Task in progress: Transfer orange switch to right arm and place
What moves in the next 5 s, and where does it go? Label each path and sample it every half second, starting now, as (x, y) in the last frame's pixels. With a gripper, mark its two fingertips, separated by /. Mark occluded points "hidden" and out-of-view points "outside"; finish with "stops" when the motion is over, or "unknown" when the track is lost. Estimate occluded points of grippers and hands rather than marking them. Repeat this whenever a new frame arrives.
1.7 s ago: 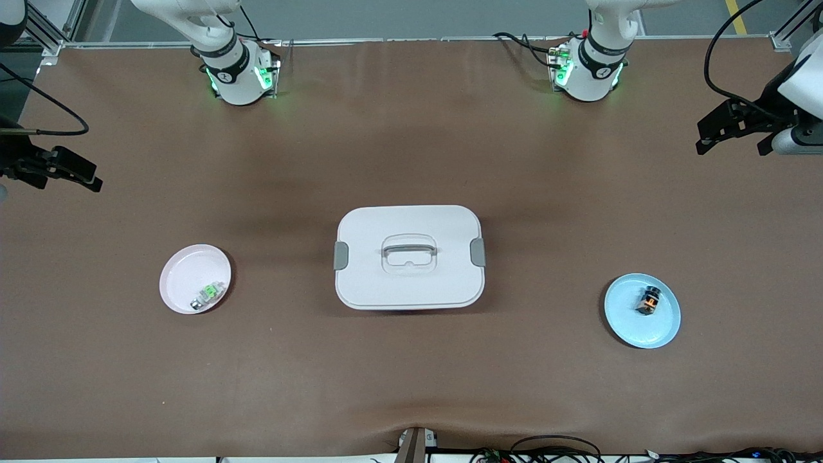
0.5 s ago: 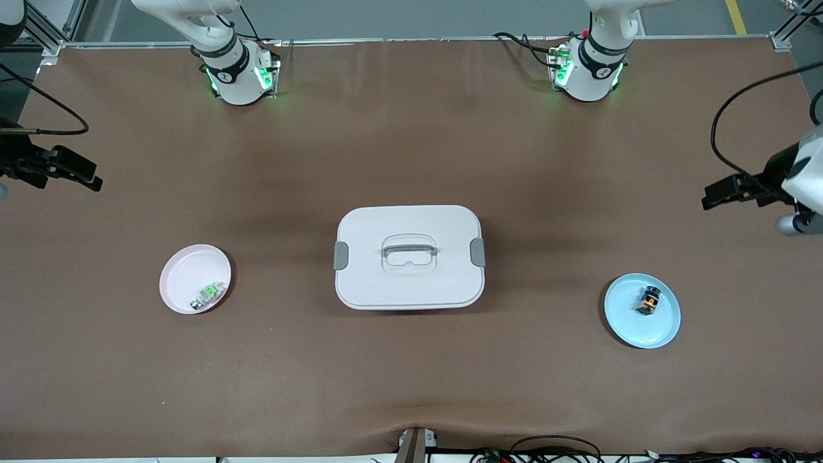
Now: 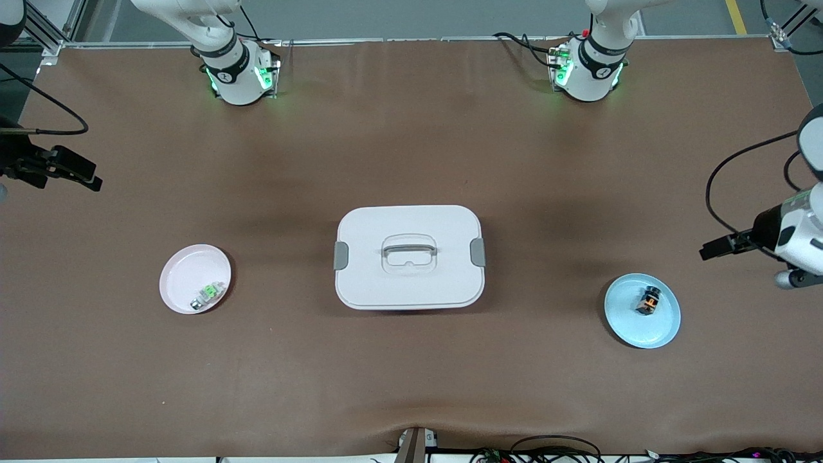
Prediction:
robot's left gripper: (703, 257)/(744, 248) (687, 280)/(718, 261) (666, 300)/(689, 275) (653, 311)/(677, 289) (640, 312)/(662, 291) (640, 310)/(662, 290) (642, 310)/(663, 288) (642, 310)/(662, 288) (640, 309)/(657, 291) (640, 309)/(657, 292) (634, 311)/(651, 293)

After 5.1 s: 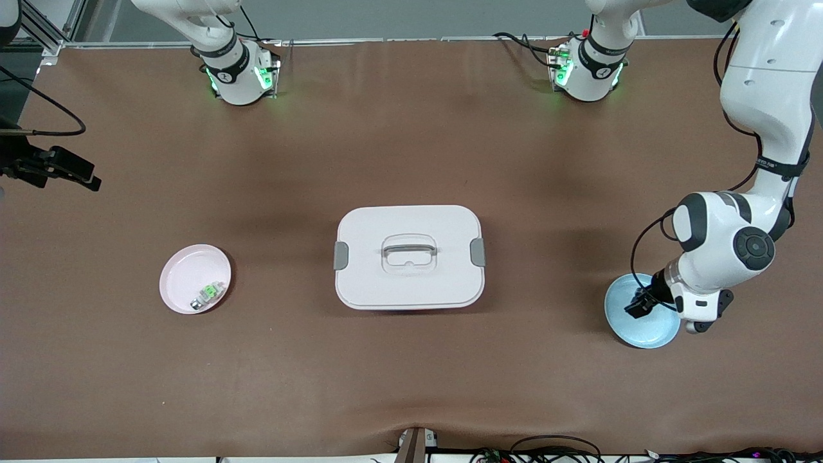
orange and black switch: (638, 302) (597, 293) (523, 267) (450, 242) (396, 227) (382, 225) (376, 220) (373, 217) stops
robot's left gripper: (630, 311)/(647, 293) (589, 301)/(607, 280) (524, 287)/(541, 263) (441, 252)/(460, 229) (388, 236)/(411, 216) (373, 233)/(397, 214) (369, 229)/(389, 206) (367, 227)/(381, 199) stops
robot's right gripper: (47, 183)/(97, 186) (48, 183)/(97, 186) (46, 183)/(95, 186) (41, 186)/(89, 190) (57, 213)/(103, 217) (56, 219)/(103, 218) (67, 237)/(110, 238) (134, 249)/(157, 255) (212, 230)/(230, 230) (274, 218)/(294, 214) (325, 218)/(346, 216)

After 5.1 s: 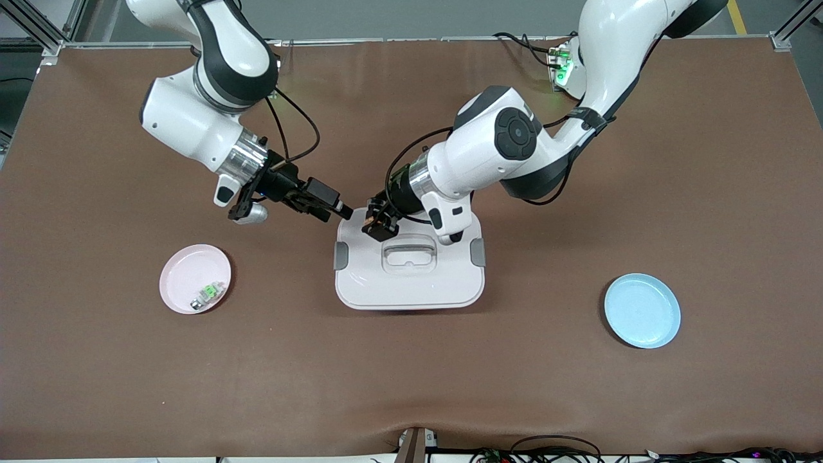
orange and black switch: (370, 216) (370, 216) (370, 216) (372, 217) (372, 218) (372, 219) (373, 220) (371, 221) (337, 241) (274, 250) (216, 255)
robot's left gripper: (365, 230)/(376, 200) (365, 231)/(377, 201) (365, 231)/(377, 201) (367, 234)/(378, 204) (367, 234)/(378, 204) (367, 234)/(378, 205) (368, 235)/(379, 206) (364, 236)/(378, 199) (379, 247)/(391, 208) (447, 276)/(457, 235) (545, 288)/(564, 250)
robot's right gripper: (330, 218)/(351, 216) (345, 215)/(367, 213) (359, 219)/(390, 218) (358, 221)/(390, 220) (359, 223)/(390, 222) (369, 225)/(385, 225) (371, 226)/(385, 226) (372, 228)/(386, 228) (336, 241)/(351, 233) (262, 252)/(275, 239) (203, 263)/(213, 248)

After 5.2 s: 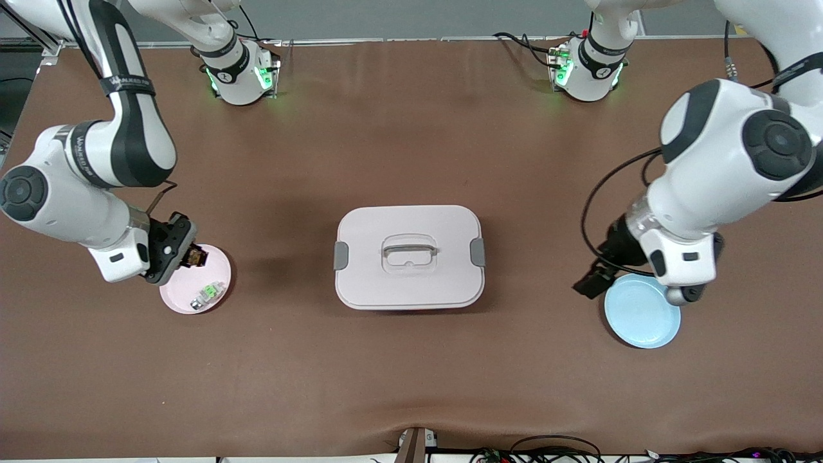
orange and black switch: (197, 257) (188, 261) (182, 267) (185, 274) stops
robot's left gripper: (577, 289)/(599, 253) (666, 293)/(695, 261) (729, 259)/(769, 231) (739, 230)/(788, 209) (736, 196)/(792, 183) (732, 169)/(786, 160) (725, 168)/(779, 160) (720, 165)/(774, 158) (711, 161)/(766, 156) (709, 153)/(766, 154) (698, 150)/(755, 152)
robot's right gripper: (187, 264)/(196, 248) (179, 268)/(187, 254) (173, 274)/(181, 260) (176, 281)/(184, 268) (181, 284)/(189, 272) (181, 286)/(191, 269) (175, 286)/(196, 257) (161, 264)/(190, 239) (118, 255)/(155, 240) (68, 245)/(113, 244) (30, 239)/(79, 244)

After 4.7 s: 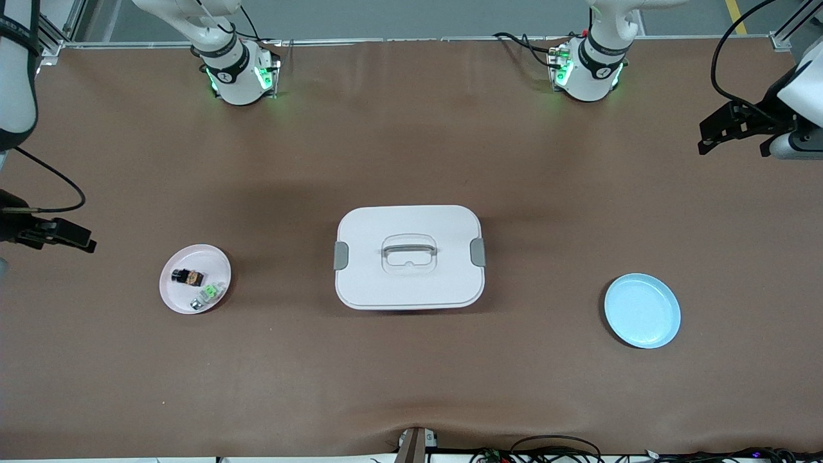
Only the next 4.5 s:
robot's right gripper: (44, 244)/(91, 248) (28, 230)/(77, 234) (0, 210)/(53, 216) (17, 203)/(68, 207) (21, 198)/(71, 202) (29, 185)/(78, 188) (33, 184)/(82, 188) stops

